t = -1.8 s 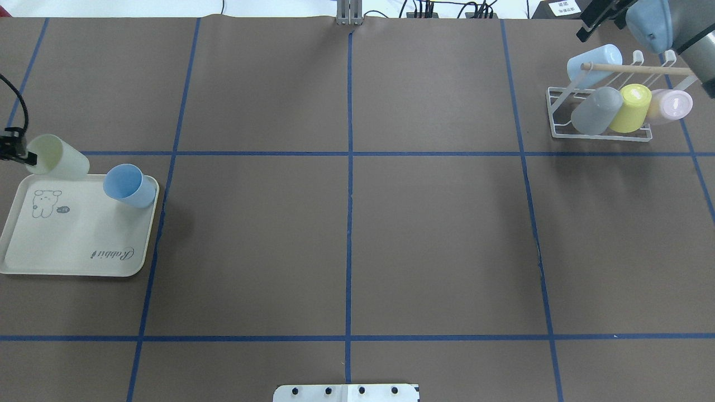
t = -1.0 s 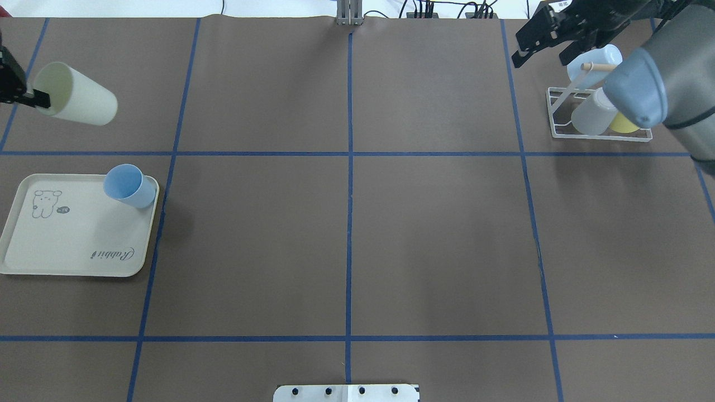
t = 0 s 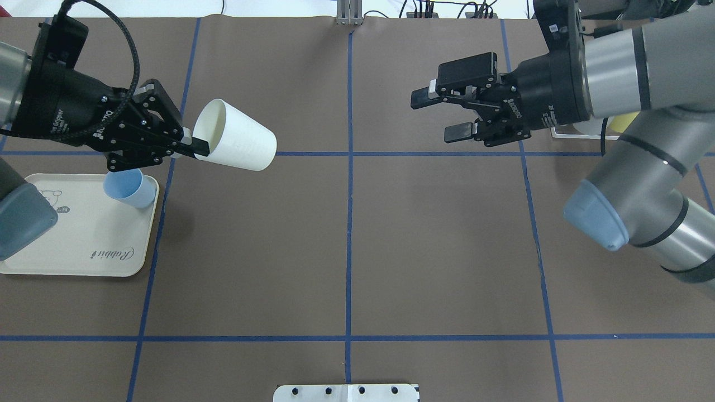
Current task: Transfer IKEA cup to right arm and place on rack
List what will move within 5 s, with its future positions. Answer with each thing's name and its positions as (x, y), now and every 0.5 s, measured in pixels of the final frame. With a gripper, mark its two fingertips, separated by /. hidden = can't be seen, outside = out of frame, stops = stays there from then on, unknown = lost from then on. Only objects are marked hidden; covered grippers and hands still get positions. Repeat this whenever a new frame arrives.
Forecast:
white cup: (234, 136) (251, 133) (268, 104) (264, 79) (267, 86) (271, 94) (273, 100) (276, 105) (278, 108) stops
robot's left gripper: (205, 150)/(206, 149) (222, 156)/(222, 155) (244, 132)/(244, 130) (241, 111)/(241, 109) (249, 122)/(248, 121) (248, 129)/(248, 127) (249, 134)/(249, 133) (252, 140)/(252, 138) (254, 144)/(254, 142) stops
robot's right gripper: (412, 104)/(443, 135) (402, 125)/(413, 161) (381, 132)/(377, 172) (358, 121)/(351, 161) (320, 101)/(321, 135) (304, 86)/(309, 120) (303, 91)/(309, 124) (300, 96)/(306, 126) (298, 95)/(305, 125) (297, 95)/(303, 124) (294, 95)/(300, 120)

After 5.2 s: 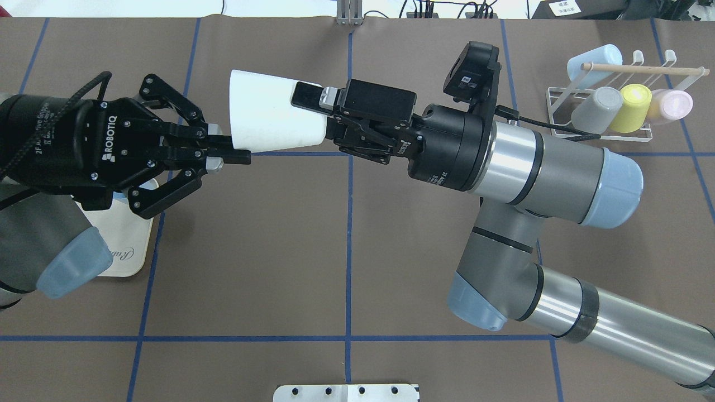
white cup: (276, 112) (276, 111) (308, 105) (396, 76) (523, 29) (629, 16) (676, 3) (668, 11) (656, 25) (652, 36) (648, 44)
robot's left gripper: (253, 154)/(253, 147) (234, 187)/(238, 123) (179, 159)/(178, 75) (171, 148)/(184, 96) (161, 131)/(183, 90) (150, 122)/(172, 81) (134, 113)/(160, 77) stops
robot's right gripper: (294, 94)/(300, 119) (295, 92)/(301, 116) (315, 87)/(322, 108) (403, 64)/(420, 71) (521, 14)/(545, 18) outside outside outside (646, 17)/(675, 8) (642, 27)/(670, 18) (638, 34)/(666, 25)

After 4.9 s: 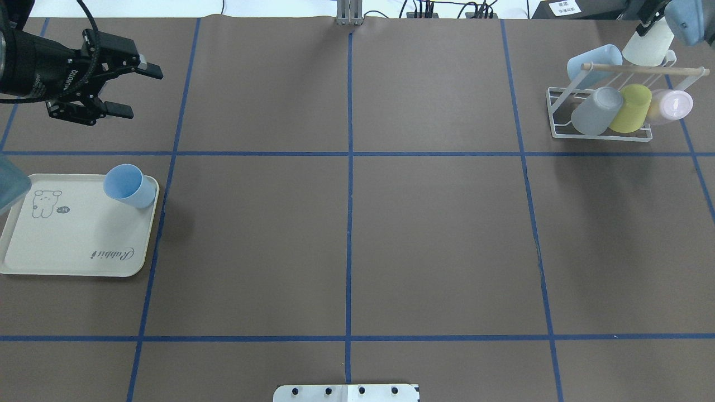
white cup: (649, 42) (643, 50) (636, 57) (631, 62) (630, 64) stops
robot's left gripper: (134, 111)/(160, 75) (134, 110)/(161, 74) (133, 109)/(160, 73) (130, 107)/(157, 72) (86, 110)/(119, 86) (45, 130)/(81, 113) (20, 165)/(60, 154) (61, 183)/(98, 177) (85, 187)/(119, 184) (105, 189)/(117, 188) (115, 183)/(117, 183)
robot's right gripper: (640, 33)/(668, 24) (633, 42)/(660, 32) (621, 47)/(647, 37) (614, 41)/(651, 27) (625, 26)/(663, 11) (626, 30)/(664, 15) (624, 21)/(662, 10) (648, 38)/(685, 28) stops

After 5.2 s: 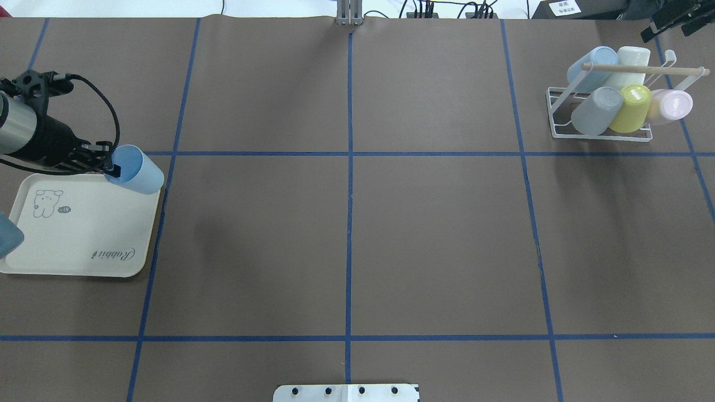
light blue cup: (134, 170) (200, 124) (263, 95) (298, 107) (315, 118) (327, 128) (319, 98) (317, 79) (332, 90) (342, 99) (345, 104)
robot's left gripper: (119, 172)/(120, 171) (176, 125)/(177, 125) (245, 109)/(246, 108) (278, 129)/(278, 128) (300, 143)/(301, 141) (309, 158)/(310, 156) (306, 137)/(306, 135) (306, 114)/(306, 111) (325, 129)/(325, 126) (332, 136)/(332, 134) (334, 142)/(334, 139)
robot's right gripper: (643, 38)/(680, 32) (609, 24)/(649, 31) (528, 44)/(570, 62) (444, 60)/(478, 90) (409, 89)/(433, 118) (415, 92)/(426, 124) (416, 81)/(418, 119) (389, 81)/(392, 121) (369, 81)/(373, 122) (360, 82)/(365, 124) (360, 77)/(364, 119)

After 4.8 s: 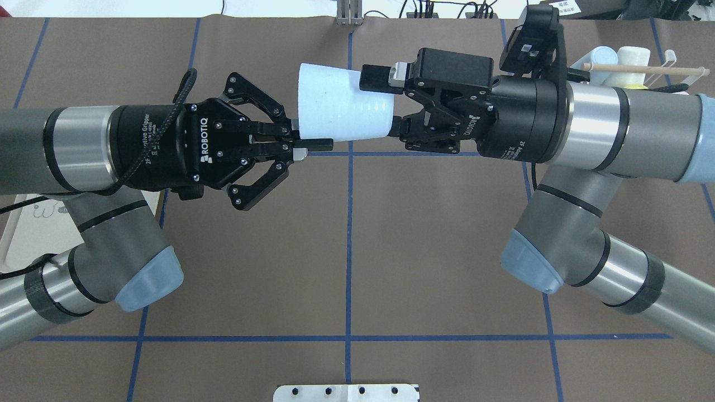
light blue cup: (345, 103) (345, 105) (346, 105) (360, 98) (419, 82) (506, 49) (605, 20) (682, 18) (708, 22) (700, 19) (693, 26)
robot's left gripper: (334, 140)/(334, 138) (335, 143)/(335, 140) (336, 147)/(336, 141) (316, 175)/(310, 97) (278, 159)/(273, 85) (238, 137)/(259, 95) (137, 85)/(176, 64) (11, 57)/(66, 60) outside/(1, 96) outside outside
robot's right gripper: (360, 79)/(364, 121) (358, 78)/(363, 119) (355, 84)/(358, 115) (361, 80)/(363, 111) (422, 70)/(427, 89) (506, 35)/(523, 47) (602, 5)/(630, 10) (683, 9)/outside (706, 12)/outside (693, 9)/outside (685, 17)/(714, 11)

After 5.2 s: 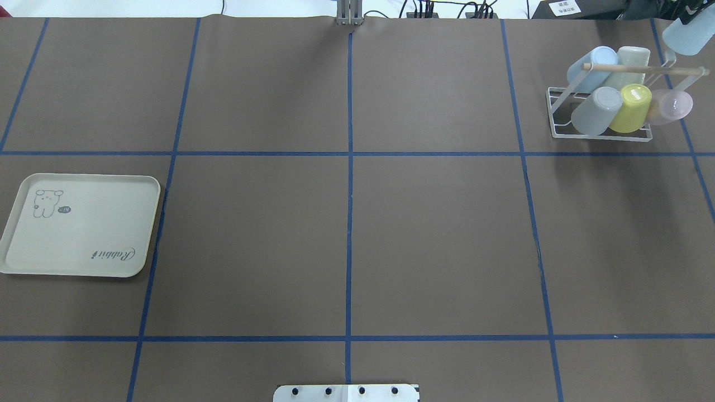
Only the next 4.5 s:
light blue cup: (690, 29) (685, 39) (681, 47) (673, 57) (664, 65) stops
robot's right gripper: (682, 21)/(711, 16) (674, 30)/(703, 25) (671, 40)/(699, 34) (665, 49)/(694, 44) (657, 50)/(695, 42) (672, 22)/(711, 14) outside outside outside outside

